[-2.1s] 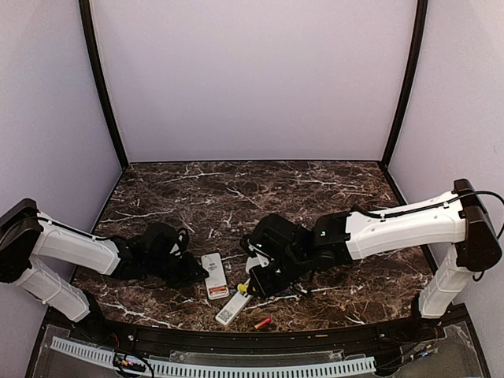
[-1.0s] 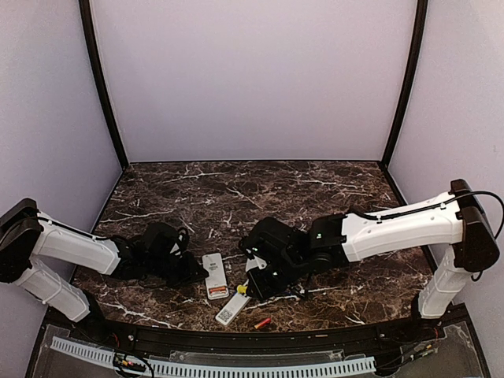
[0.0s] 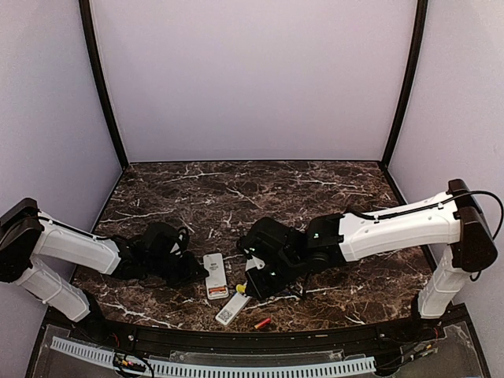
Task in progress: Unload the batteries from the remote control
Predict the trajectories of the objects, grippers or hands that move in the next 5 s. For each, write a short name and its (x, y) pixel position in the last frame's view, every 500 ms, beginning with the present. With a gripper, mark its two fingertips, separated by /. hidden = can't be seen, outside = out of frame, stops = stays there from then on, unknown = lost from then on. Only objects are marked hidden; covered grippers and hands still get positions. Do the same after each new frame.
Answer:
robot's left gripper: (206, 276)/(208, 275) (206, 276)/(209, 275) (206, 273)/(208, 272) (206, 273)/(209, 272) (204, 278)/(211, 275) (203, 290)/(207, 288) (205, 291)/(208, 289) stops
robot's right gripper: (248, 292)/(252, 290) (247, 293)/(251, 292) (248, 293)/(252, 293) (235, 288)/(239, 289) (247, 290)/(251, 290) (245, 293)/(249, 293) stops

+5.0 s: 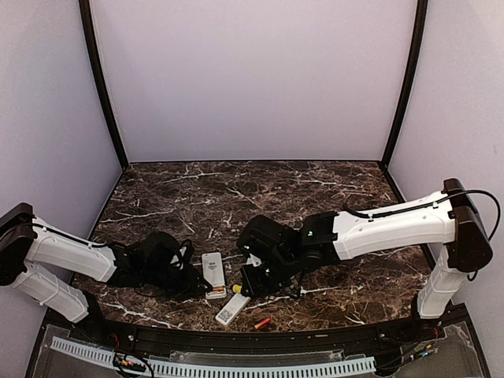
yellow screwdriver: (239, 289) (240, 288) (242, 288) (246, 289) (232, 281) (251, 274) (245, 283) (243, 287) (242, 287) (242, 289) (245, 284)
robot's left gripper: (205, 292)/(212, 289) (207, 295)/(215, 292) (210, 296)/(215, 294) (211, 297)/(215, 295) (213, 297)/(217, 295) (197, 288)/(207, 284) (187, 289)/(199, 284) (193, 290)/(205, 286) (198, 285)/(208, 281) (209, 282)/(213, 280) (208, 281)/(212, 279)
robot's right gripper: (243, 293)/(248, 292) (244, 293)/(249, 292) (245, 292)/(250, 292) (249, 292)/(253, 293) (236, 284)/(239, 285) (254, 277)/(258, 277) (249, 287)/(253, 286) (249, 291)/(253, 290) (247, 292)/(252, 290) (247, 293)/(251, 292) (251, 286)/(256, 285)

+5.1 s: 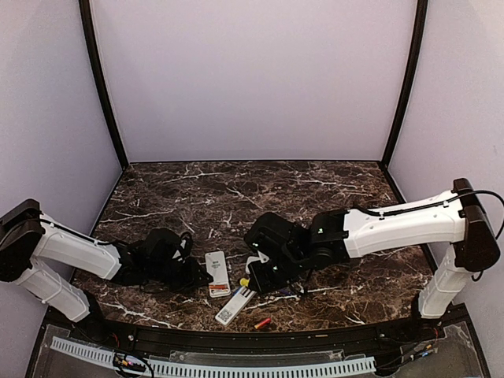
yellow screwdriver: (246, 282) (243, 287) (242, 289) (238, 288) (233, 288) (233, 288) (232, 288) (239, 284) (252, 277) (265, 270) (266, 269)
orange battery: (218, 287) (218, 287) (218, 287) (217, 287) (213, 288) (208, 290) (204, 292) (196, 291) (185, 288) (175, 285) (170, 282)
robot's left gripper: (208, 282)/(212, 280) (208, 282)/(212, 280) (208, 282)/(212, 280) (208, 282)/(212, 280) (208, 283)/(212, 281) (207, 283)/(211, 281) (207, 283)/(211, 281) (207, 283)/(211, 281) (202, 260)/(217, 256) (231, 252)/(247, 251) (228, 258)/(246, 261)
robot's right gripper: (251, 286)/(256, 285) (247, 291)/(251, 290) (247, 293)/(252, 292) (241, 291)/(245, 290) (242, 291)/(246, 290) (247, 292)/(251, 291) (241, 293)/(245, 292) (235, 292)/(239, 291) (257, 274)/(261, 273) (271, 273)/(276, 272) (272, 272)/(277, 272)

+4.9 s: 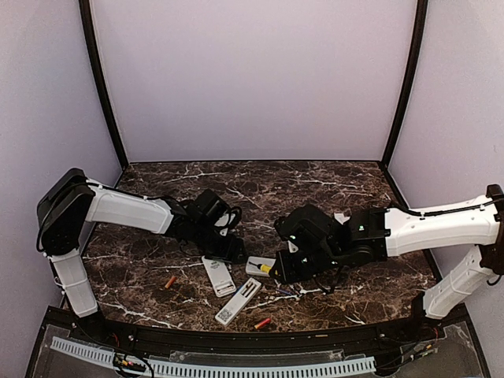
white remote with green logo: (218, 275) (219, 275) (218, 275) (218, 275) (219, 274) (218, 276) (217, 284) (217, 286) (218, 286) (222, 286) (225, 283)
pale battery: (225, 290) (227, 290) (228, 290) (228, 290) (233, 285) (237, 277) (231, 271) (229, 272) (231, 272) (239, 274) (244, 274)
robot's left gripper: (229, 258)/(246, 260) (214, 263)/(231, 267) (216, 253)/(233, 258) (230, 252)/(245, 259) (224, 259)/(238, 267) (215, 267)/(229, 275) (206, 283)/(222, 290) (206, 284)/(227, 294) (208, 285)/(223, 294) (217, 280)/(228, 293) (219, 278)/(226, 294)
robot's right gripper: (272, 273)/(277, 272) (272, 273)/(276, 272) (272, 273)/(276, 272) (272, 271)/(277, 271) (273, 270)/(277, 270) (273, 269)/(277, 269) (272, 270)/(277, 270) (267, 272)/(272, 272) (261, 275)/(265, 274) (274, 273)/(278, 272) (276, 275)/(280, 273)

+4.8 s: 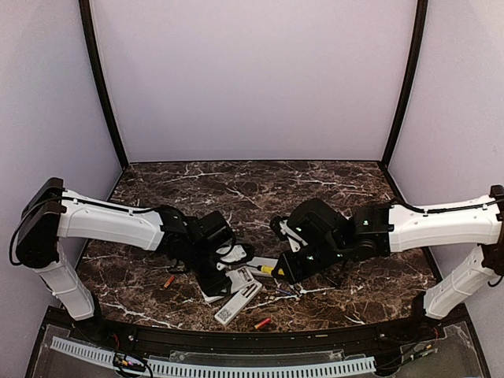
yellow screwdriver: (269, 270) (270, 275) (265, 274) (262, 276) (259, 275) (258, 275) (256, 275) (256, 275) (261, 277) (260, 275) (259, 270)
robot's left gripper: (220, 279)/(228, 294) (218, 276)/(225, 292) (212, 269)/(219, 285) stops
robot's right gripper: (275, 273)/(279, 271) (279, 280)/(283, 278) (271, 277)/(275, 275) (267, 280)/(271, 277) (266, 279)/(270, 276) (264, 279)/(268, 276) (261, 279)/(265, 276) (261, 280)/(265, 277) (266, 280)/(270, 279) (264, 278)/(267, 278) (262, 274)/(265, 274)

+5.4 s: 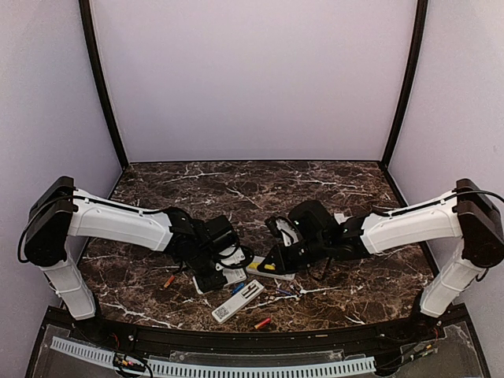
yellow screwdriver: (257, 265) (266, 255) (278, 245) (275, 244) (264, 245) stops
robot's left gripper: (213, 272)/(220, 289) (213, 269)/(223, 292) (198, 219)/(217, 238) (117, 168)/(144, 165) (115, 170)/(141, 167) (115, 170)/(141, 167) (115, 170)/(141, 167) (121, 189)/(145, 178) (100, 195)/(123, 185) (105, 203)/(129, 199) (106, 199)/(130, 196)
robot's right gripper: (260, 269)/(264, 269) (266, 259)/(270, 259) (287, 249)/(290, 249) (274, 244)/(278, 244) (267, 247)/(270, 247) (262, 247)/(274, 245) (260, 246)/(279, 243) (284, 215)/(309, 215) (368, 184)/(392, 192) (379, 193)/(406, 196) (382, 186)/(409, 188)

